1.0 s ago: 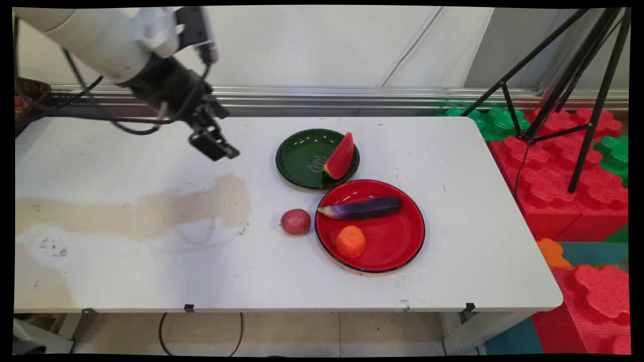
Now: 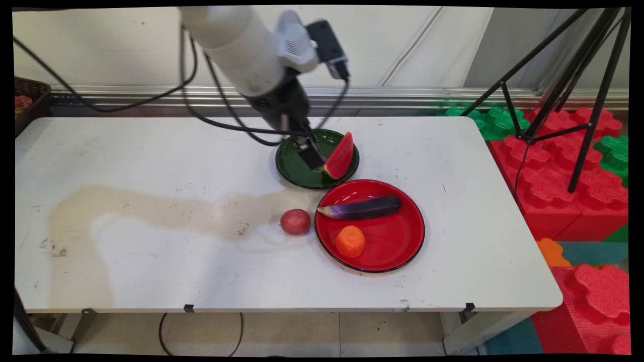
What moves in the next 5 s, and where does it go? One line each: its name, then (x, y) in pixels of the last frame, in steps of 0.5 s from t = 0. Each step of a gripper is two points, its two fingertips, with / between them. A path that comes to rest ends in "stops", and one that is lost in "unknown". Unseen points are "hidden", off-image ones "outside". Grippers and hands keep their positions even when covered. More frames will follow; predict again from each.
purple eggplant: (361, 209) (361, 209) (361, 209) (361, 209) (361, 209) (361, 208) (363, 198) (347, 169) (332, 139) (310, 113) (296, 108)
black robot gripper: (319, 171)/(321, 159) (340, 187)/(340, 171) (357, 202)/(356, 183) (367, 215)/(364, 194) (374, 224)/(371, 200) (380, 215)/(377, 199) (382, 205)/(379, 189) (367, 174)/(363, 158) (351, 142)/(346, 127) (331, 114)/(326, 100) (317, 108)/(310, 96)

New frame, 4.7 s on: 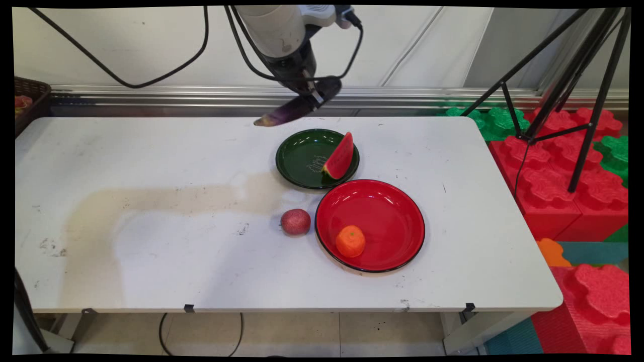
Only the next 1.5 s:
purple eggplant: (299, 105) (294, 110) (293, 125) (295, 137)
black robot gripper: (321, 105)/(315, 92) (313, 111)/(307, 99) (309, 126)/(304, 115) (311, 139)/(306, 127)

